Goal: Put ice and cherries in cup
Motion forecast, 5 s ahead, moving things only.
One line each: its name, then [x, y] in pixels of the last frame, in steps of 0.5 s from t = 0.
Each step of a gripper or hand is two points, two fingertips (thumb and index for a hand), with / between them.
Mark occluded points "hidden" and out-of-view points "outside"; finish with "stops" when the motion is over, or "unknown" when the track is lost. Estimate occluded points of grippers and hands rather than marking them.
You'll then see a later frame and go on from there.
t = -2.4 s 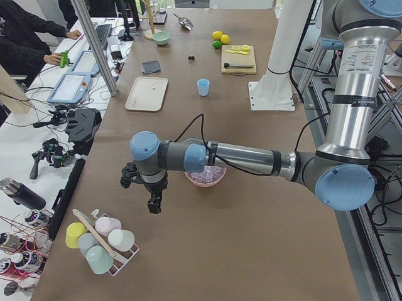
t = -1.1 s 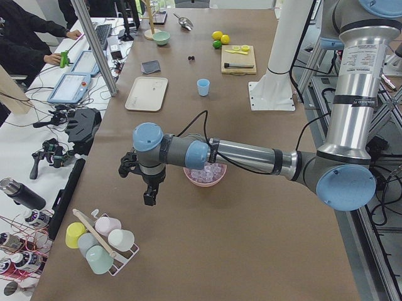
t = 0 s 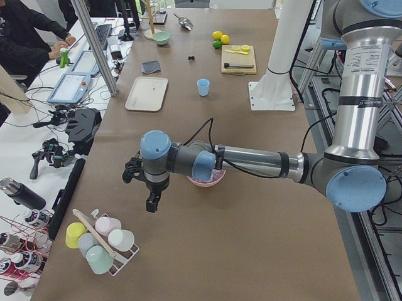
robot's left gripper: [154, 209]/[163, 189] [156, 211]/[164, 190] [153, 208]/[163, 187] [152, 205]/[162, 185] [154, 193]/[162, 174] [170, 177]/[176, 159] [183, 169]/[187, 151] [192, 167]/[196, 151] [198, 172]/[202, 156] stops

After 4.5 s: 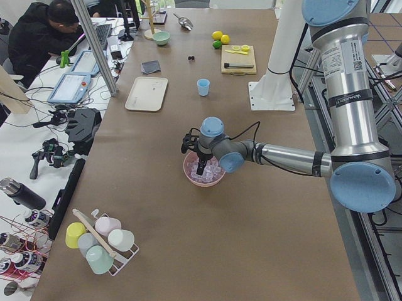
clear ice cube: [199, 174] [199, 174] [199, 174] [199, 174] [199, 174] [199, 174] [199, 174] [199, 172] [196, 164] [190, 148] [184, 133]
robot's left gripper: [199, 173]/[204, 157] [199, 174]/[203, 159] [198, 173]/[203, 159] [198, 173]/[203, 159] [198, 174]/[203, 160] [199, 175]/[203, 162] [199, 173]/[202, 164] [199, 171]/[202, 163] [199, 167]/[202, 159] [192, 160]/[195, 151] [183, 131]/[185, 123]

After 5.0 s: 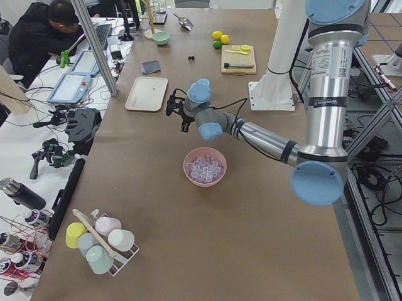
clear ice cube: [184, 132] [190, 108] [196, 85] [195, 84] [196, 82] [197, 80] hidden hidden hidden hidden hidden
robot's left gripper: [183, 129]/[185, 121] [190, 97]/[192, 89] [195, 84]/[197, 78] [195, 83]/[196, 77] [196, 80]/[197, 73] [196, 80]/[197, 74] [198, 80]/[199, 72] [200, 79]/[202, 67] [195, 90]/[199, 78] [181, 119]/[188, 108] [185, 152]/[192, 138]

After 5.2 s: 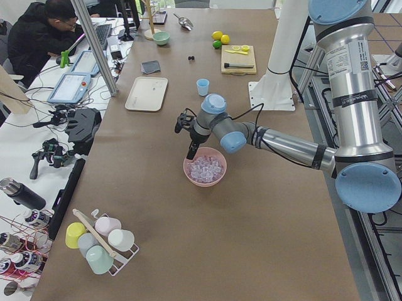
green-handled reacher tool: [70, 50] [71, 50] [71, 50] [69, 45] [64, 37] [59, 28] [58, 23] [59, 19] [58, 19] stops
hand on the left: outside outside outside [59, 53]/[63, 57] [55, 47]/[59, 52] [50, 41]/[55, 46] [57, 36]/[63, 39] [69, 31]/[75, 32] stops
hand on the right: outside outside outside [60, 40]/[66, 39] [61, 33]/[66, 31] [61, 25]/[67, 24] [67, 30]/[72, 31] [75, 41]/[80, 43] stops
robot's left gripper: [188, 158]/[194, 143] [190, 160]/[200, 147] [194, 165]/[207, 154] [200, 176]/[214, 165] [202, 177]/[214, 169] [203, 177]/[215, 169] [205, 177]/[216, 169] [206, 178]/[216, 170] [207, 178]/[214, 173] stops

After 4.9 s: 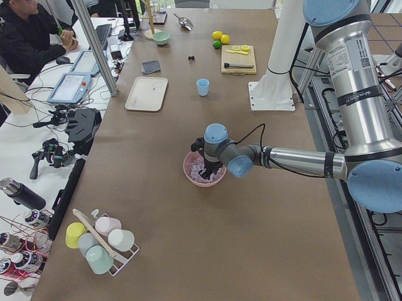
clear ice cube: [203, 176] [200, 175] [196, 174] [193, 173] [187, 146] [181, 117] [174, 89] [182, 83] [192, 81] [201, 80] hidden
robot's left gripper: [207, 179]/[214, 174] [208, 177]/[213, 174] [208, 175]/[212, 172] [200, 173]/[205, 170] [175, 147]/[179, 144] [164, 115]/[168, 111] [174, 88]/[176, 85] [191, 77]/[193, 74] [200, 79]/[202, 75] stops

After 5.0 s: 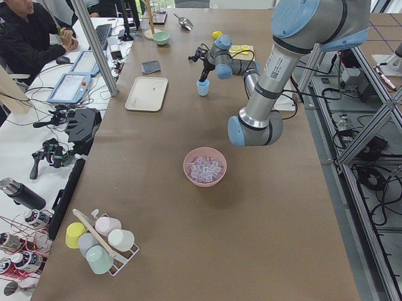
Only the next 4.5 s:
robot's left gripper: [200, 81]/[203, 74] [185, 80]/[191, 69] [158, 93]/[165, 82] [141, 100]/[149, 88] [138, 101]/[146, 89] [138, 100]/[146, 88] stops
robot's right gripper: outside outside [180, 15]/[180, 11] [186, 38]/[184, 33] [191, 50]/[188, 45] [191, 55]/[188, 49] [193, 59]/[190, 53] [194, 60]/[192, 55] stops

